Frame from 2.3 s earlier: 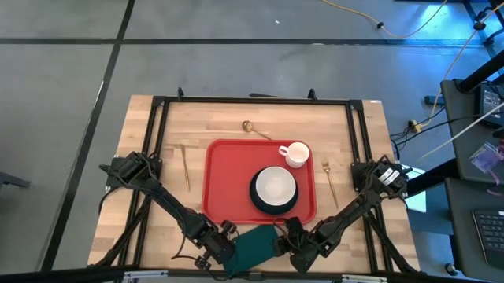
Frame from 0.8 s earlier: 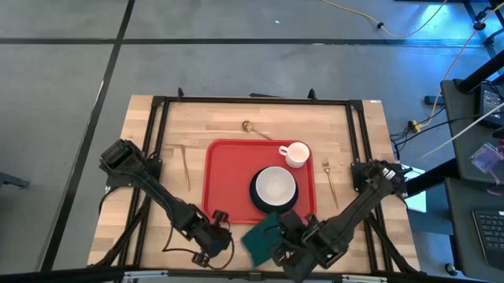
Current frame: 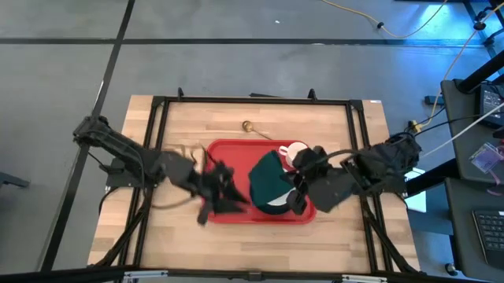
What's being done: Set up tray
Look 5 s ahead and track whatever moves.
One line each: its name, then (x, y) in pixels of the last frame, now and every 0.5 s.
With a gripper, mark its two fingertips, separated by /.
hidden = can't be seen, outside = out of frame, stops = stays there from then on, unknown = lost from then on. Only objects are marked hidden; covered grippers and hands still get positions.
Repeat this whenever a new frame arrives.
green napkin: (270, 178) (269, 131) (276, 111) (267, 114) (252, 120) (237, 126) (232, 127) (226, 129) (219, 132) (219, 127) (217, 121)
robot's left gripper: (249, 204)/(246, 211) (230, 116)/(229, 120) (224, 100)/(225, 103) (212, 119)/(210, 121) (213, 134)/(210, 135) (217, 142)/(215, 143) (215, 139)/(209, 141) stops
robot's right gripper: (282, 176)/(282, 176) (281, 132)/(281, 132) (287, 101)/(287, 101) (278, 107)/(278, 107) (254, 118)/(255, 118) (243, 119)/(243, 119) (241, 119)/(241, 119) (237, 121)/(237, 120) (227, 124)/(227, 124) (226, 118)/(226, 118) (225, 110)/(226, 110)

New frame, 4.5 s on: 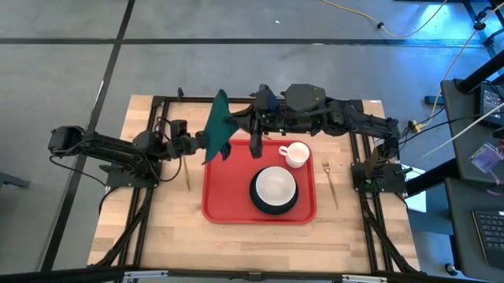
green napkin: (219, 127) (217, 121) (217, 122) (219, 125) (221, 131) (240, 158) (235, 166) (221, 168) (209, 175) (213, 187) (218, 198)
robot's left gripper: (216, 136)/(208, 138) (214, 136)/(206, 140) (214, 136)/(207, 139) (212, 138)/(208, 140) (214, 142)/(212, 143) (223, 161)/(223, 161) (223, 167)/(223, 167) (211, 165)/(211, 165) (210, 170)/(210, 170) (205, 183)/(205, 183) (211, 193)/(211, 193)
robot's right gripper: (226, 118)/(226, 118) (225, 110)/(226, 110) (226, 112)/(226, 112) (230, 112)/(230, 111) (233, 117)/(233, 115) (260, 142)/(262, 138) (279, 144)/(281, 141) (279, 153)/(281, 149) (280, 170)/(282, 166) (293, 168)/(295, 164) (294, 173)/(295, 170)

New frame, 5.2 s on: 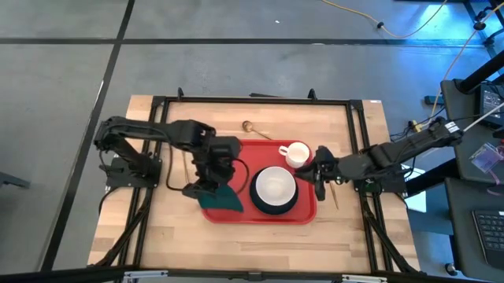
green napkin: (220, 196) (222, 200) (229, 197) (229, 196) (230, 194) (230, 192) (228, 191) stops
robot's left gripper: (215, 197)/(215, 198) (219, 200)/(219, 200) (224, 189)/(224, 189) (225, 183)/(225, 183) (228, 178)/(228, 178) (226, 179)/(226, 179) (227, 171)/(226, 173) (227, 160)/(224, 166) (228, 164)/(226, 171) (227, 180)/(227, 180) (225, 176)/(225, 176)

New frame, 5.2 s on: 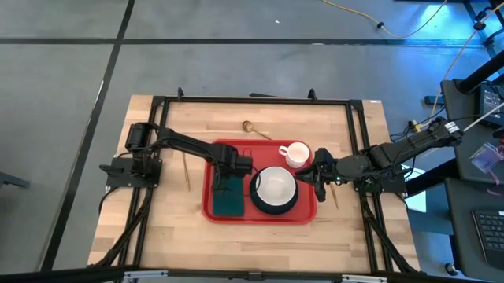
green napkin: (228, 188) (228, 188) (228, 188) (228, 188) (228, 187) (228, 186) (230, 174) (231, 166) (231, 165) (231, 163) (232, 159)
red tray: (259, 182) (259, 182) (259, 182) (259, 182) (259, 182) (259, 182) (261, 173) (261, 169) stops
white bowl: (276, 186) (276, 186) (276, 186) (276, 186) (276, 186) (276, 186) (276, 178) (276, 174) stops
dark plate: (274, 191) (274, 191) (274, 191) (274, 191) (274, 191) (274, 191) (275, 182) (274, 179) stops
robot's left gripper: (226, 172)/(226, 172) (230, 170)/(230, 170) (231, 168)/(231, 168) (230, 160)/(230, 160) (228, 181)/(228, 181) (228, 180)/(226, 184) (230, 167)/(228, 174) (231, 159)/(229, 165) (236, 153)/(234, 159) (225, 173)/(224, 179) (218, 169)/(217, 175)

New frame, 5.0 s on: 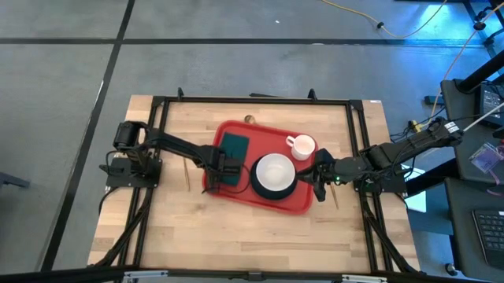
green napkin: (232, 159) (232, 157) (230, 171) (229, 177) stops
white bowl: (276, 171) (276, 171) (277, 178) (280, 182) stops
dark plate: (273, 177) (273, 176) (276, 183) stops
gold knife: (185, 167) (185, 167) (185, 167) (185, 167) (185, 167) (185, 167) (185, 167) (185, 166) (196, 165) (219, 161) (218, 172)
robot's left gripper: (218, 169)/(217, 175) (218, 167)/(218, 173) (219, 186)/(219, 192) (219, 191)/(220, 197) (218, 169)/(221, 175) (194, 164)/(200, 165) (182, 170)/(188, 169) (183, 170)/(187, 170) (188, 165)/(189, 165) (219, 165)/(219, 165) (220, 177)/(220, 177)

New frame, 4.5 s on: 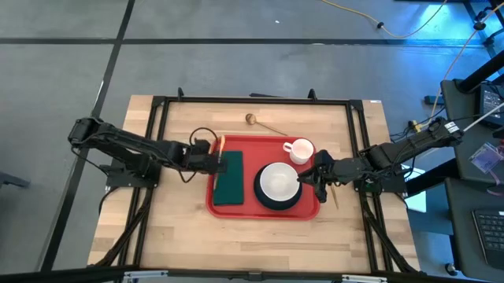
gold knife: (219, 161) (218, 172) (219, 176) (222, 175) (224, 175) (220, 175) (223, 172) (223, 173) stops
robot's left gripper: (219, 165)/(219, 165) (220, 177)/(220, 177) (221, 181)/(221, 181) (224, 181)/(224, 181) (225, 176)/(225, 176) (222, 176)/(222, 176) (224, 174)/(225, 174) (225, 177)/(225, 177) (223, 178)/(227, 177) (220, 179)/(226, 178) (220, 170)/(226, 170)

